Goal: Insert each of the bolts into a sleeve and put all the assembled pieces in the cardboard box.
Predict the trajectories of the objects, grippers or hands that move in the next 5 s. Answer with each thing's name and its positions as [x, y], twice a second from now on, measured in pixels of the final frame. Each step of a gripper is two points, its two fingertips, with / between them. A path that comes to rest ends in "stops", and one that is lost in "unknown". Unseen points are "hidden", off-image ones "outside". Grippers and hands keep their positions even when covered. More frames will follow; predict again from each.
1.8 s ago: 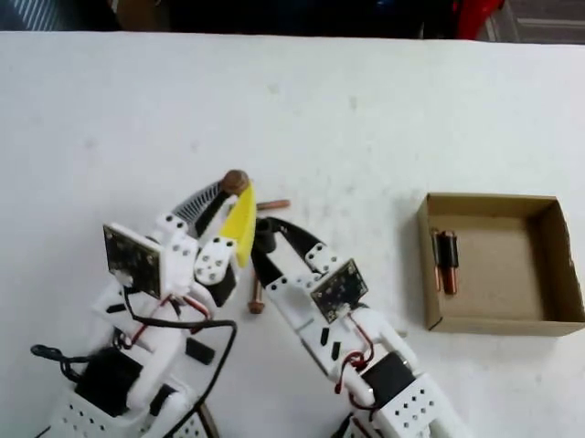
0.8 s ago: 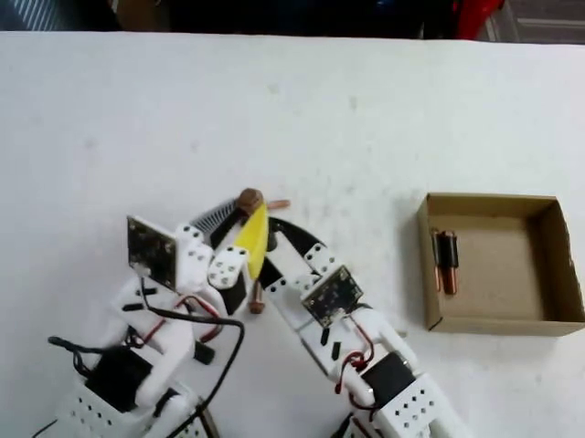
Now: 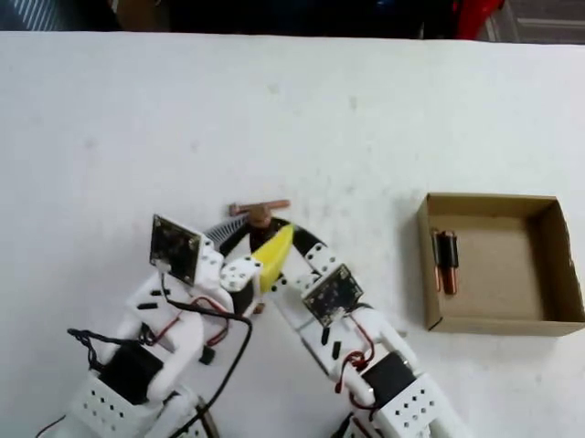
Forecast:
copper bolt: [261, 226] [260, 228] [260, 239] [295, 230] [331, 221] [367, 212] [424, 186] hidden hidden hidden hidden
black sleeve: [262, 235] [261, 236] [258, 235] [294, 228] [330, 222] [367, 215] [423, 185] hidden hidden hidden hidden
left gripper: [251, 215]/[292, 225] [249, 209]/[291, 222] [238, 202]/[276, 214] [210, 205]/[237, 213] [182, 208]/[197, 213] [154, 211]/[158, 213] [146, 239]/[152, 240] [151, 251]/[156, 253] [155, 257]/[161, 259] [155, 257]/[161, 259] [138, 267]/[144, 268]
right gripper: [251, 233]/[270, 218] [250, 234]/[269, 219] [250, 235]/[268, 220] [284, 226]/[305, 212] [319, 216]/[342, 205] [354, 206]/[378, 197] [408, 183]/[431, 180] [464, 234]/[484, 236] [464, 242]/[485, 245] [463, 235]/[493, 239] [413, 219]/[438, 215]

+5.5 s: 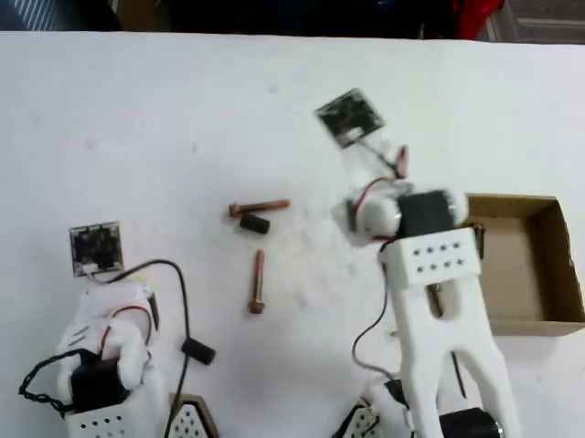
left gripper: [122, 276]/[127, 277] [112, 279]/[117, 280] [95, 284]/[101, 284] [76, 291]/[81, 290] [63, 297]/[68, 296] [55, 301]/[60, 299] [52, 304]/[57, 303] [49, 307]/[55, 305] [46, 309]/[52, 308] [42, 313]/[48, 311] [40, 316]/[46, 313]
right gripper: [362, 203]/[384, 192] [289, 269]/[304, 251] [236, 313]/[248, 291] [217, 336]/[227, 313] [212, 346]/[223, 323] [206, 354]/[217, 330] [205, 362]/[216, 337] [204, 369]/[213, 344] [202, 370]/[211, 346] [205, 372]/[213, 347] [209, 374]/[217, 350]

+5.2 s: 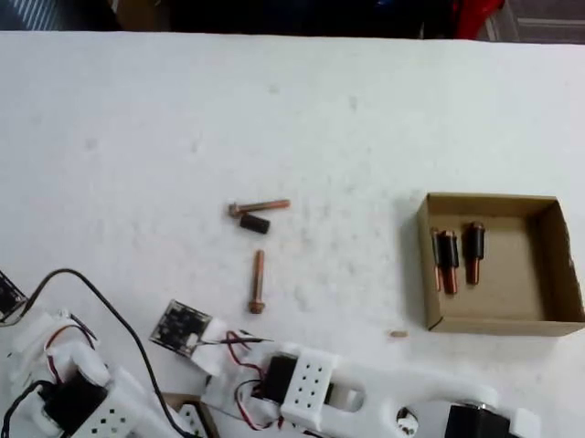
right gripper: [210, 375]/[218, 350] [217, 362]/[227, 338] [223, 352]/[235, 328] [225, 348]/[237, 324] [220, 352]/[231, 328] [206, 362]/[216, 337] [189, 362]/[199, 337] [190, 361]/[201, 339] [197, 331]/[206, 315] [210, 302]/[221, 287] [235, 264]/[249, 251]

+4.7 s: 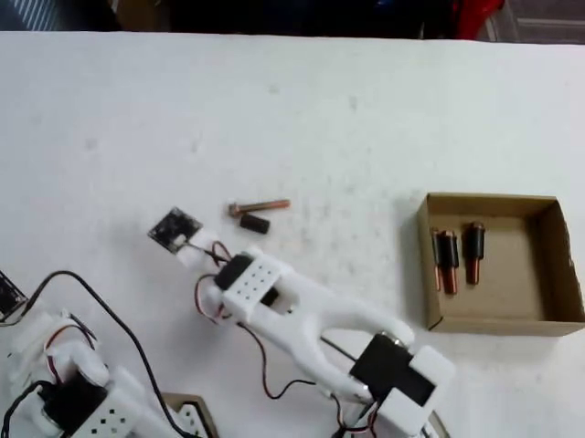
left gripper: [39, 317]/[45, 314] [39, 317]/[45, 314] [46, 309]/[52, 307] [51, 305]/[57, 303] [53, 304]/[58, 302] [53, 304]/[58, 302] [53, 304]/[58, 302] [59, 301]/[64, 299] [65, 294]/[70, 293] [76, 288]/[82, 288] [81, 288]/[86, 288]
right gripper: [217, 288]/[229, 274] [251, 243]/[266, 231] [298, 223]/[314, 214] [320, 227]/[337, 219] [319, 239]/[336, 231] [319, 240]/[337, 231] [319, 242]/[339, 232] [323, 240]/[341, 230] [329, 227]/[345, 217] [338, 231]/[354, 220] [344, 245]/[361, 233]

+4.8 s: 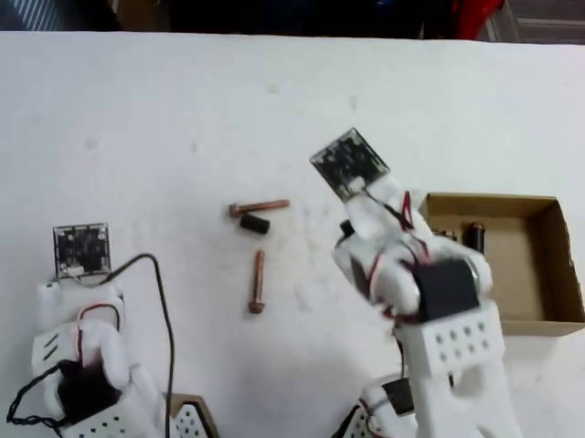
black sleeve: [351, 229] [354, 252] [349, 250] [347, 252] [350, 252] [353, 252] [354, 252] [359, 251] stops
copper bolt: [258, 282] [258, 282] [258, 282] [258, 282] [258, 282] [258, 282] [258, 282] [258, 282] [254, 280] [233, 268] [210, 240]
left gripper: [84, 286]/[90, 286] [76, 292]/[81, 292] [66, 278]/[71, 278] [129, 243]/[135, 243] [192, 255]/[208, 259] [220, 263]/[257, 272] [239, 269]/[276, 276] [245, 276]/[278, 283] [244, 285]/[267, 293] [225, 273]/[240, 276] [200, 242]/[211, 250]
right gripper: [344, 236]/[360, 224] [344, 257]/[362, 245] [339, 256]/[357, 244] [337, 259]/[355, 246] [340, 259]/[358, 246] [343, 258]/[361, 245] [344, 258]/[362, 245] [349, 256]/[367, 245] stops

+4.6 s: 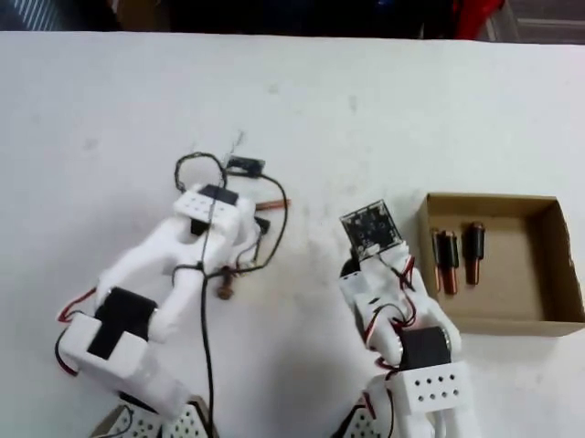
copper bolt: [229, 266] [206, 234] [182, 202] [180, 236] [187, 237] [192, 239] [192, 244] stops
left gripper: [221, 270]/[235, 273] [195, 235]/[205, 244] [168, 201]/[175, 215] [169, 230]/[170, 245] [176, 231]/[178, 246] [181, 231]/[183, 246] [182, 224]/[184, 244] [184, 195]/[191, 216] [158, 169]/[183, 181] [138, 193]/[175, 196] [161, 222]/[197, 226]

